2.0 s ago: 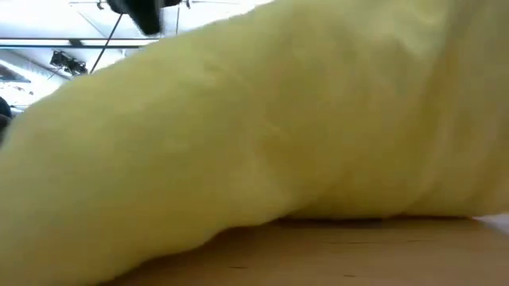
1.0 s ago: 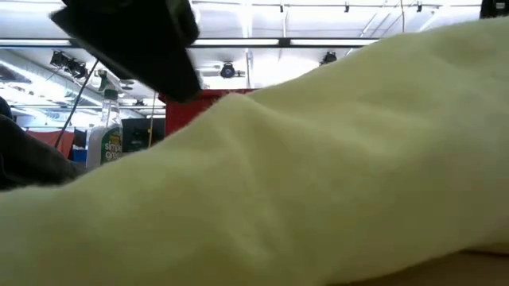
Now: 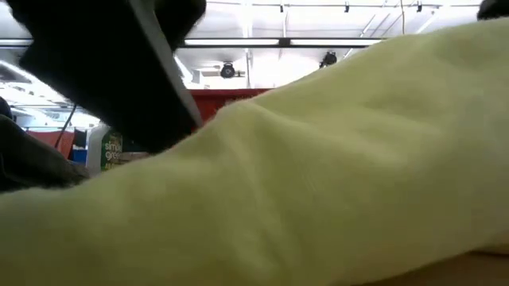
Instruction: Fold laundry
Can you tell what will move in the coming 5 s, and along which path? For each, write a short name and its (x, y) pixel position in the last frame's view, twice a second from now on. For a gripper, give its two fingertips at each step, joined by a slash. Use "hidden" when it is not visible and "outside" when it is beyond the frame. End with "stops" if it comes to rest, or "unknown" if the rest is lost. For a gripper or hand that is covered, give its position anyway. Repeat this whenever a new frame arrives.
yellow garment: (302, 176) (325, 189) (313, 142) (298, 130) (285, 159) (277, 168) (278, 169) (286, 169) (268, 133) (207, 59) (48, 7)
robot's left gripper: (175, 140)/outside outside (34, 202)/(25, 203) (222, 37)/(222, 36) (231, 140)/(235, 139) (226, 130)/(241, 122) (214, 167)/(241, 148) (223, 196)/(246, 177) (256, 187)/(257, 185) (198, 57)/(200, 54) outside
robot's right gripper: outside outside outside (386, 53)/(386, 53) (333, 144)/(335, 145) (322, 143)/(333, 150) (319, 152)/(341, 170) (298, 179)/(319, 201) (298, 183)/(301, 188) (247, 61)/(249, 68) outside

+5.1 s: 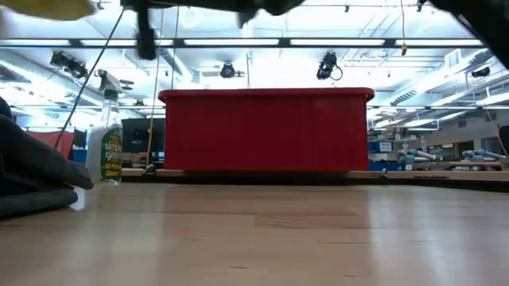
yellow garment: (16, 0) (0, 75) (0, 74) (0, 73) (0, 99) (0, 91) stops
robot's left gripper: outside outside outside outside outside outside (97, 39)/(99, 9) (184, 59)/(196, 43) (202, 81)/(216, 71) (211, 130)/(225, 125) (219, 143)/(230, 131)
robot's right gripper: outside outside outside/(49, 11) outside outside outside outside (218, 38)/(226, 49) (265, 88)/(272, 92) (280, 122)/(287, 126) (281, 125)/(288, 129)

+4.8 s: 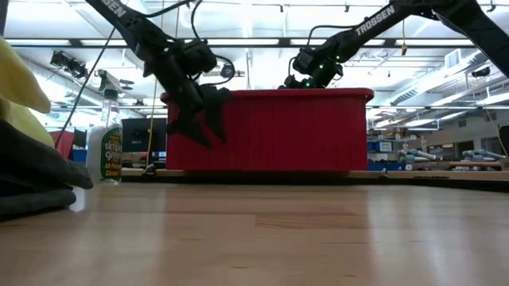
red plastic bin: (267, 130) (266, 130) (266, 141) stops
white button-up shirt: hidden hidden hidden hidden hidden hidden hidden (282, 91) (294, 64) (316, 66) (332, 102)
robot's left gripper: (212, 146)/(226, 139) (232, 111)/(239, 98) (223, 64)/(229, 53) (219, 113)/(229, 107) (230, 120)/(239, 110) (230, 120)/(240, 110) (215, 99)/(223, 91) (216, 60)/(223, 50) (223, 9)/outside outside outside
robot's right gripper: (279, 123)/(286, 127) (293, 147)/(300, 149) (313, 177)/(318, 178) (290, 144)/(296, 147) (250, 126)/(260, 130) (240, 144)/(248, 145) (255, 94)/(255, 94) (284, 4)/(284, 4) outside outside outside

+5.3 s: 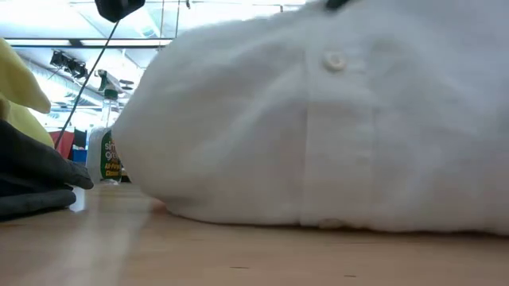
white button-up shirt: (338, 123) (338, 157) (346, 165) (346, 167) (341, 170) (316, 185) (305, 190) (304, 188) (303, 187) (299, 174) (320, 114)
robot's left gripper: outside (201, 23)/outside (206, 93)/(211, 63) (259, 11)/outside (227, 6)/outside (179, 76)/(136, 42) (52, 38)/outside (122, 28)/outside (179, 162)/(4, 257) (152, 214)/(97, 241) outside
robot's right gripper: (334, 18)/(335, 22) (314, 160)/(315, 161) (335, 148)/(353, 157) (393, 90)/(398, 104) (468, 94)/(463, 104) outside outside outside outside outside outside

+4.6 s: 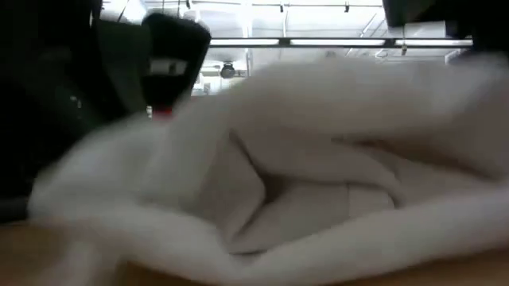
white button-up shirt: (298, 171) (326, 99) (274, 99) (311, 106) (340, 171) (346, 187) (346, 186) (346, 185) (333, 168) (319, 150) (316, 149)
robot's left gripper: (151, 176)/(120, 187) outside (160, 4)/(160, 3) (111, 6)/outside outside (200, 76)/(212, 54) (164, 165)/(202, 125) (188, 174)/(215, 139) (246, 151)/(255, 137) (258, 44)/(258, 42) (260, 52)/(260, 52)
robot's right gripper: outside outside (384, 4)/(383, 5) (456, 30)/(451, 36) (482, 47)/(460, 84) (357, 80)/(379, 108) (338, 151)/(368, 178) (321, 154)/(341, 189) (312, 159)/(314, 172) (314, 50)/(313, 52) (371, 47)/(369, 47)

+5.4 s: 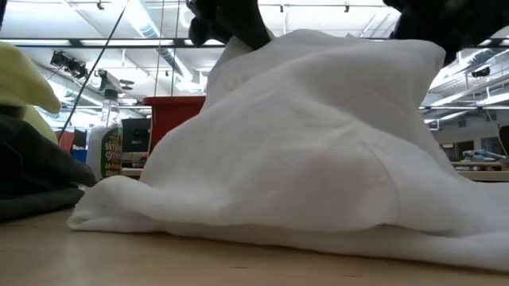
white button-up shirt: (306, 159) (302, 179) (302, 182) (302, 187) (302, 185) (302, 185) (322, 155) (342, 125) hidden hidden hidden
robot's left gripper: (267, 58)/(271, 55) (234, 47)/(249, 27) (254, 106)/(271, 91) (231, 127)/(257, 106) (210, 112)/(234, 93) (229, 169)/(270, 127) (266, 200)/(303, 158) (314, 113)/(316, 110) (285, 30)/(286, 28) (249, 68)/(250, 67) (245, 139)/(248, 137)
robot's right gripper: (353, 80)/(352, 83) (367, 26)/(367, 43) (270, 50)/(270, 50) (269, 146)/(269, 147) (345, 123)/(344, 132) (402, 132)/(410, 166) (362, 149)/(370, 201) (332, 92)/(332, 98) (288, 9)/(287, 12) (266, 69)/(266, 70) (269, 133)/(272, 138)

